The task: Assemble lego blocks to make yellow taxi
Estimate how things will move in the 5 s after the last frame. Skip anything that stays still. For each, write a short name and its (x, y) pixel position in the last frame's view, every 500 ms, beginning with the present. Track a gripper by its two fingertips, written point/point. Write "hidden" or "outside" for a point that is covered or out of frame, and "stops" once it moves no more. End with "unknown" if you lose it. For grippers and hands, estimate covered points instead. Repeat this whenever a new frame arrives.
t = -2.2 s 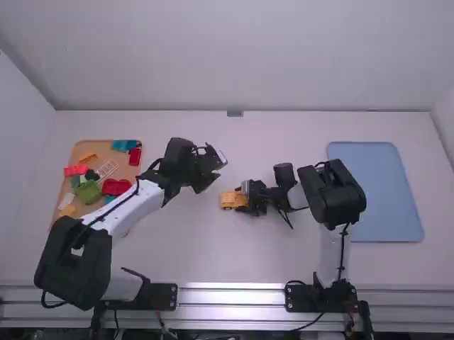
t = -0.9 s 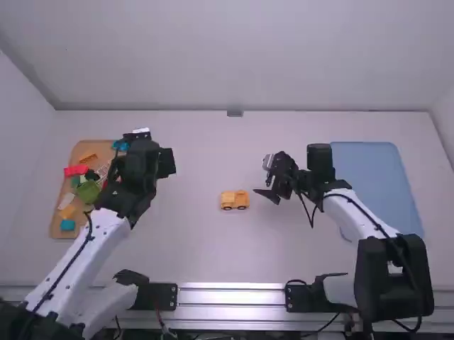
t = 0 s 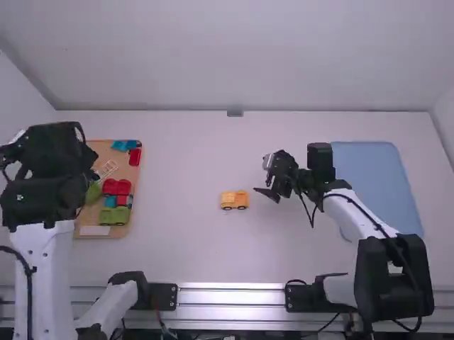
robot's left gripper: (43, 183)/(73, 151) (56, 160)/(90, 138) (21, 187)/(49, 160) (29, 196)/(62, 189) (48, 207)/(71, 215) (59, 214)/(77, 223) (61, 214)/(71, 218) (65, 213)/(72, 215) (55, 212)/(69, 214) (64, 212)/(77, 215) (65, 215)/(76, 216)
robot's right gripper: (255, 187)/(264, 159) (255, 187)/(264, 159) (255, 186)/(263, 157) (255, 184)/(263, 155) (254, 183)/(264, 154) (254, 180)/(264, 151) (253, 180)/(263, 151) (248, 183)/(257, 153) (246, 175)/(256, 145) stops

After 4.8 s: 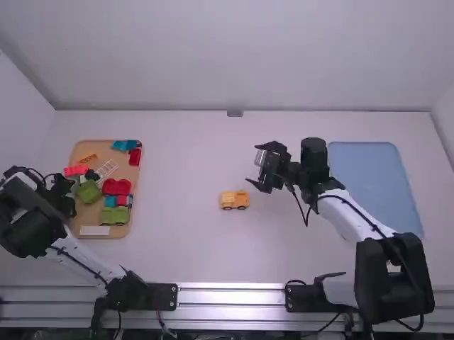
small yellow lego block: hidden hidden hidden (83, 148) (132, 148) (182, 148) (221, 146) (222, 143) (225, 139) (250, 147) (274, 183)
robot's left gripper: (65, 213)/(75, 215) (65, 216)/(73, 218) (62, 210)/(69, 210) (79, 152)/(87, 154) (183, 120)/(187, 128) (217, 143)/(220, 151) (224, 146)/(225, 154) (224, 144)/(225, 152) (222, 134)/(227, 157) (216, 135)/(227, 155) (212, 132)/(226, 152)
robot's right gripper: (246, 177)/(255, 147) (246, 177)/(255, 147) (244, 179)/(252, 149) (243, 154)/(258, 125) (233, 137)/(237, 107) (226, 152)/(221, 123) (223, 151)/(218, 131) (222, 148)/(219, 137) (221, 145)/(219, 137) (255, 133)/(260, 130) (272, 181)/(279, 178)

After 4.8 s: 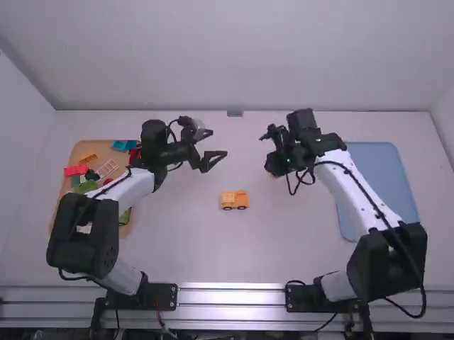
small yellow lego block: (274, 174) (274, 196) (273, 198) (268, 194) (266, 196) stops
robot's left gripper: (213, 132)/(226, 153) (212, 133)/(226, 153) (212, 135)/(225, 156) (212, 136)/(225, 157) (212, 137)/(225, 158) (212, 137)/(225, 158) (212, 136)/(225, 157) (212, 136)/(225, 158) (212, 136)/(225, 158) (212, 139)/(225, 160) (221, 157)/(224, 186)
robot's right gripper: (267, 164)/(275, 161) (269, 191)/(276, 189) (276, 192)/(283, 197) (268, 191)/(270, 198) (269, 193)/(270, 200) (269, 185)/(272, 208) (275, 155)/(287, 179) (280, 135)/(301, 153) (264, 149)/(278, 134) (272, 178)/(265, 152) (269, 198)/(262, 171)

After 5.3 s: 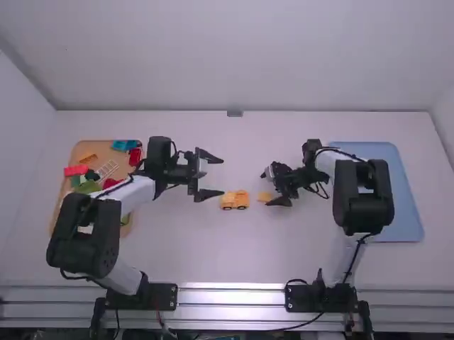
small yellow lego block: (265, 197) (265, 197) (265, 197) (265, 197) (264, 195) (259, 193) (254, 194) (248, 198) (244, 200) stops
robot's left gripper: (224, 161)/(224, 191) (230, 168)/(231, 198) (231, 168)/(233, 196) (231, 169)/(233, 196) (231, 175)/(232, 202) (233, 183)/(237, 209) (232, 190)/(235, 209) (235, 198)/(235, 213) stops
robot's right gripper: (267, 204)/(262, 178) (265, 202)/(269, 177) (264, 204)/(267, 185) (263, 204)/(265, 188) (263, 199)/(264, 192) (262, 199)/(263, 192) (249, 199)/(249, 191) (245, 204)/(245, 196) (245, 204)/(245, 197) (245, 205)/(245, 197) (240, 204)/(240, 196)

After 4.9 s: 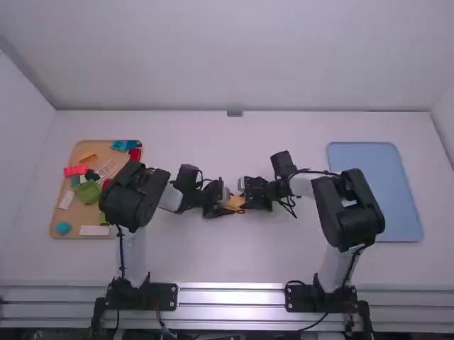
robot's left gripper: (234, 197)/(235, 211) (233, 195)/(234, 210) (234, 196)/(235, 211) (234, 196)/(235, 211) (234, 196)/(235, 211) (234, 196)/(235, 211) (235, 194)/(236, 209) (236, 186)/(237, 205) (230, 181)/(235, 204) (202, 162)/(219, 182) (135, 156)/(170, 155)
robot's right gripper: (241, 206)/(240, 198) (241, 203)/(241, 195) (240, 202)/(240, 187) (242, 194)/(242, 194) (237, 199)/(237, 199) (238, 200)/(238, 200) (240, 186)/(242, 169) (247, 181)/(255, 154) (247, 181)/(255, 154) (247, 180)/(255, 152) (246, 177)/(255, 149)

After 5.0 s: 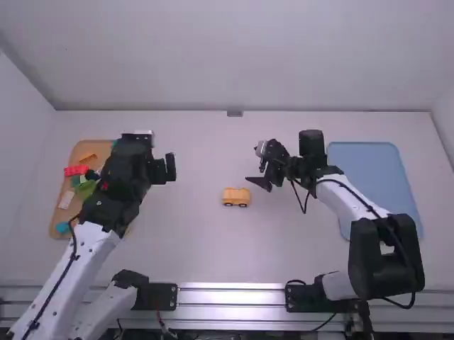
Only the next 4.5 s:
robot's left gripper: (135, 156)/(170, 155) (65, 178)/(102, 156) (55, 173)/(88, 152) (48, 174)/(77, 151) (34, 154)/(64, 132) (59, 159)/(83, 140) (68, 159)/(86, 138) (79, 156)/(94, 135) (72, 164)/(90, 144) (69, 164)/(88, 144)
robot's right gripper: (246, 177)/(255, 149) (245, 174)/(253, 145) (250, 170)/(256, 140) (239, 166)/(243, 135) (231, 165)/(238, 134) (232, 164)/(239, 134) (231, 164)/(239, 135) (231, 163)/(239, 134) (230, 160)/(239, 133) (224, 161)/(233, 133)

